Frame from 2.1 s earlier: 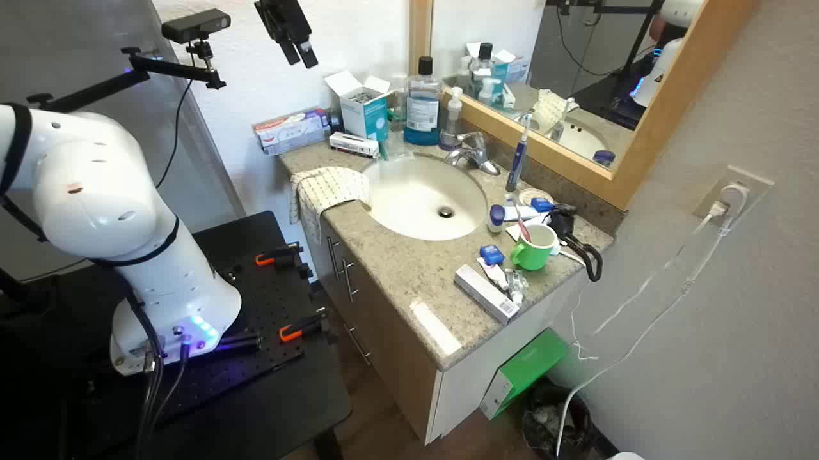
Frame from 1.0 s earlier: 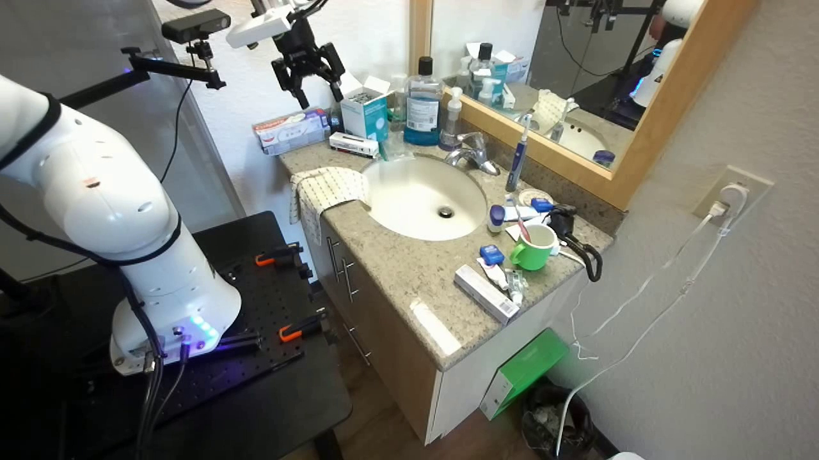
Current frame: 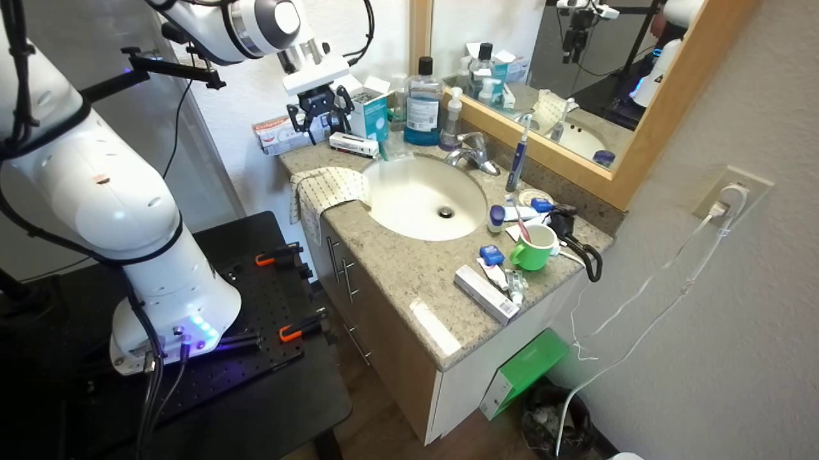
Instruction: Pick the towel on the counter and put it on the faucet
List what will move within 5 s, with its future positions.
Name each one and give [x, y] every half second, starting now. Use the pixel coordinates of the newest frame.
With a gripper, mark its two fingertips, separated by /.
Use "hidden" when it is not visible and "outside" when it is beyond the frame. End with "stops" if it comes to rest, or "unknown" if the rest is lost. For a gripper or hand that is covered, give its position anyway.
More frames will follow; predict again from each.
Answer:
gripper: [348, 131]/[316, 144] [350, 134]/[320, 150] [347, 154]/[324, 170] [340, 173]/[318, 187] [339, 178]/[325, 187] [344, 171]/[324, 184] [346, 176]/[326, 187] [344, 183]/[334, 189] [344, 174]/[343, 174] [344, 156]/[343, 158] [349, 137]/[346, 139]

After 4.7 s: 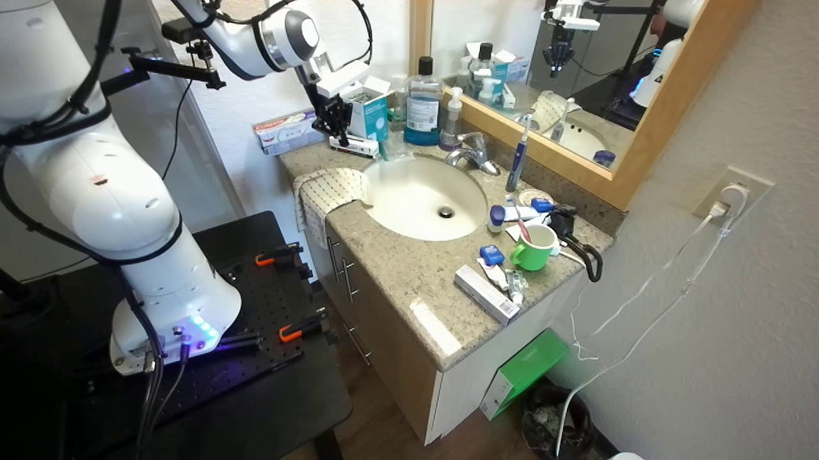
white patterned towel: [328, 195] [328, 195] [328, 195] [328, 196] [328, 197] [329, 198] [326, 194] [334, 178] [346, 154] [365, 128] [378, 110]
gripper: [347, 145]/[345, 146] [350, 138]/[341, 145] [347, 158]/[324, 172] [345, 178]/[322, 190] [344, 186]/[332, 193] [340, 189]/[340, 190] [342, 177]/[340, 178] [345, 136]/[343, 137] [352, 108]/[351, 109] [367, 70]/[365, 71] [372, 57]/[371, 58]

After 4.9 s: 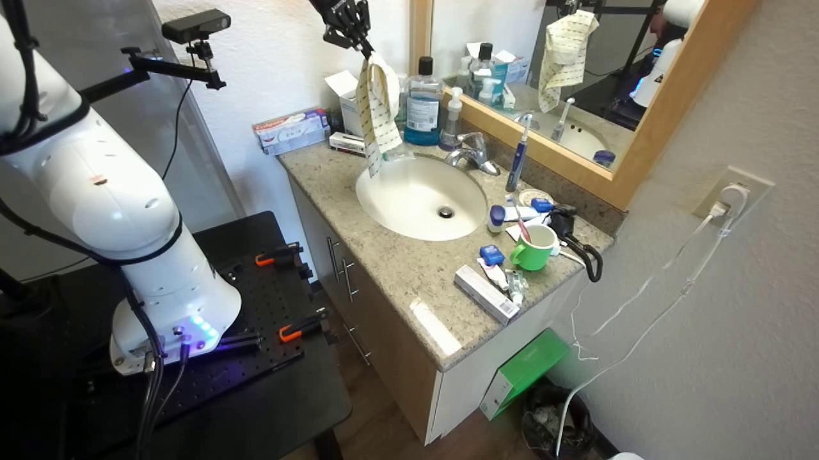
white patterned towel: [377, 110] [380, 113] [386, 112] [401, 98] [416, 84] [425, 79] [432, 89] [450, 105] [456, 113] [463, 121] [467, 128]
gripper: [372, 56]/[371, 58] [372, 60]/[371, 61] [385, 61]/[384, 63] [401, 40]/[400, 42] [424, 24]/[422, 25] [428, 21]/[427, 23] [438, 37]/[436, 39] [454, 56]/[453, 57] [467, 63]/[465, 64] [479, 75]/[477, 76] [471, 96]/[469, 97]

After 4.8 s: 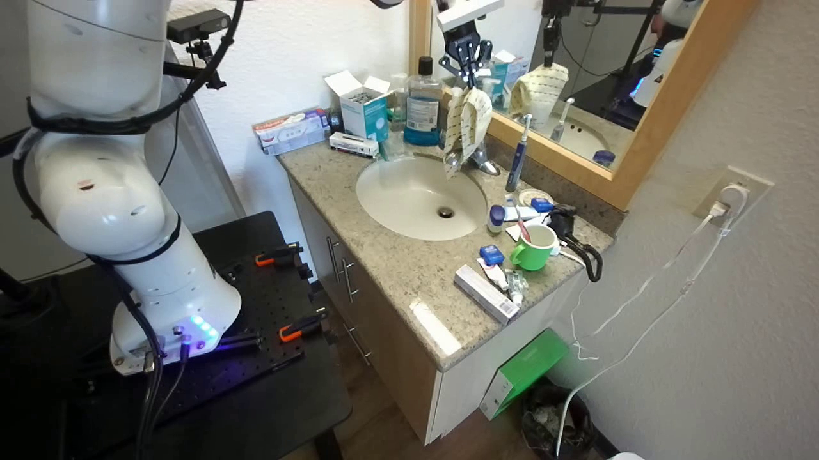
white patterned towel: [467, 125] [467, 131] [466, 138] stops
gripper: [474, 88]/[472, 89] [468, 104]/[466, 105] [471, 116]/[469, 116] [477, 133]/[475, 133] [484, 126]/[475, 129] [497, 93]/[470, 104] [495, 55]/[464, 72] [465, 34]/[435, 53] [450, 27]/[417, 46] [449, 34]/[415, 51] [445, 52]/[409, 61]

